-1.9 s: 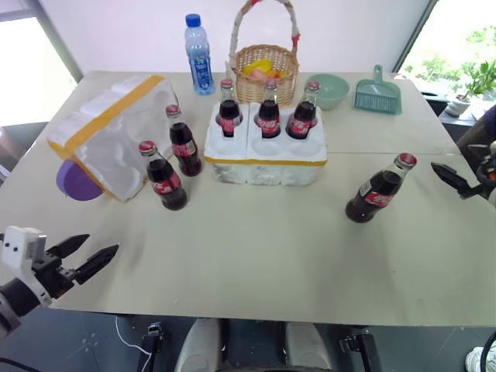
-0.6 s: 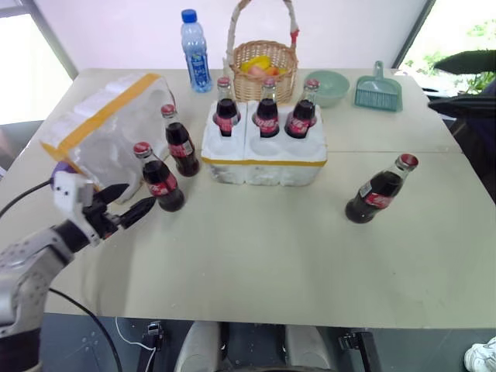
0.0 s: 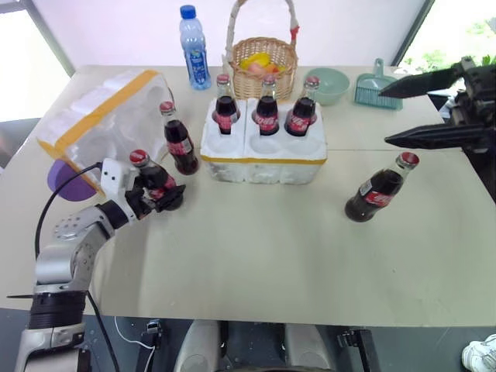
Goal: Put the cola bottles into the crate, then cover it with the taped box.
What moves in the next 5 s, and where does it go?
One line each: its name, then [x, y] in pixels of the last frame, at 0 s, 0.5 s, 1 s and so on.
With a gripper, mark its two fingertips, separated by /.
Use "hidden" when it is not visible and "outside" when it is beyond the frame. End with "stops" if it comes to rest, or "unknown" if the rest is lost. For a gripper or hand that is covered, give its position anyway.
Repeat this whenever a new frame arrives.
glass cola bottle: [158, 181] [163, 172] [231, 111] [267, 102] [272, 124] [270, 133] [271, 134] [272, 133] [275, 133] stops
glass cola bottle: [180, 141] [182, 140] [182, 140] [184, 139] [183, 139] [185, 139] [186, 139] [176, 127] [153, 97] [174, 76] [212, 89]
white foam box with yellow tape: [108, 132] [111, 131] [111, 131] [113, 131] [112, 131] [114, 131] [115, 130] [115, 129] [120, 129] stops
left gripper: [157, 172]/[186, 186] [160, 172]/[183, 182] [229, 116]/[253, 127] [263, 108]/[286, 121] [254, 122]/[279, 137] [189, 131]/[217, 145] [162, 133]/[191, 145] [165, 120]/[191, 131] [152, 96]/[175, 105] [175, 79]/[197, 88] [211, 91]/[233, 102]
right gripper: [377, 95]/[384, 139] [374, 98]/[375, 140] [365, 102]/[363, 144] [363, 104]/[358, 144] [366, 103]/[357, 141] [362, 104]/[353, 140] [359, 102]/[349, 139] [359, 103]/[348, 140] [359, 106]/[347, 141] [361, 108]/[348, 143] [368, 113]/[354, 147]

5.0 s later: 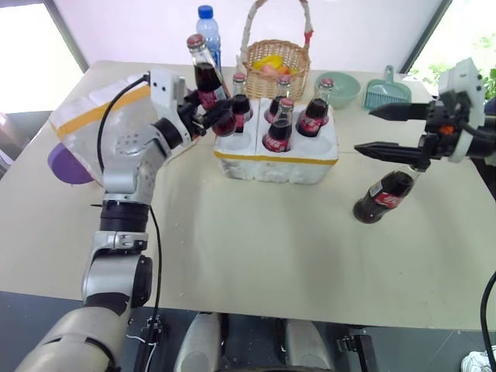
glass cola bottle: [277, 133] [276, 133] [276, 132] [276, 132] [272, 133] [269, 134] [269, 134] [267, 133] [268, 133] [269, 133] [263, 131]
glass cola bottle: [212, 89] [219, 104] [226, 119] [232, 130] [229, 132] [226, 133] [227, 133] [224, 133] [225, 131] [226, 131] [220, 130]
glass cola bottle: [388, 191] [388, 191] [388, 190] [387, 190] [383, 189] [378, 188] [379, 188] [384, 145] [338, 111] [305, 133] [305, 135]
white foam box with yellow tape: [121, 131] [119, 131] [118, 130] [115, 129] [114, 131] [113, 134] [114, 134] [110, 134] [109, 133] [110, 132] [105, 133]
left gripper: [211, 91]/[233, 102] [216, 101]/[239, 114] [221, 111]/[246, 126] [219, 108]/[244, 126] [236, 134]/[252, 162] [253, 161]/[260, 197] [253, 159]/[262, 194] [251, 155]/[261, 190] [241, 147]/[254, 181] [227, 146]/[242, 178] [105, 148]/[119, 187]
right gripper: [368, 113]/[354, 147] [369, 111]/[354, 145] [370, 108]/[355, 143] [394, 90]/[377, 127] [403, 145]/[378, 170] [412, 201]/[379, 212] [388, 187]/[360, 195] [380, 138]/[356, 151] [337, 109]/[314, 123] [308, 124]/[284, 145] [360, 93]/[344, 121]

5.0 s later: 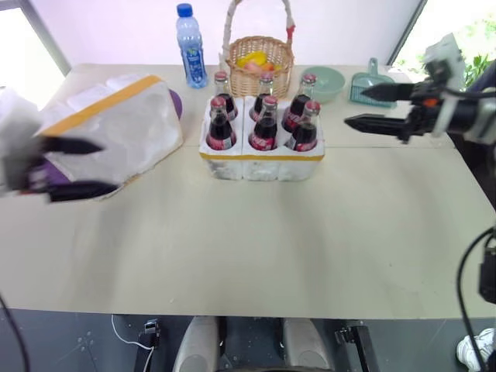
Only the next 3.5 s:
white foam box with yellow tape: [105, 133] [104, 133] [101, 95] [97, 57] [102, 4] [265, 75] [268, 99] [267, 105]
left gripper: [105, 148]/[119, 187] [12, 157]/[37, 186] [25, 121]/[46, 144] [39, 85]/[55, 102] [62, 27]/[73, 38] [183, 56]/[187, 68] [193, 92]/[196, 105] [168, 120]/[178, 150]
right gripper: [360, 93]/[344, 121] [373, 67]/[364, 104] [382, 80]/[370, 116] [391, 93]/[376, 128] [397, 106]/[380, 139] [398, 117]/[379, 146] [404, 126]/[383, 154] [401, 137]/[382, 164]

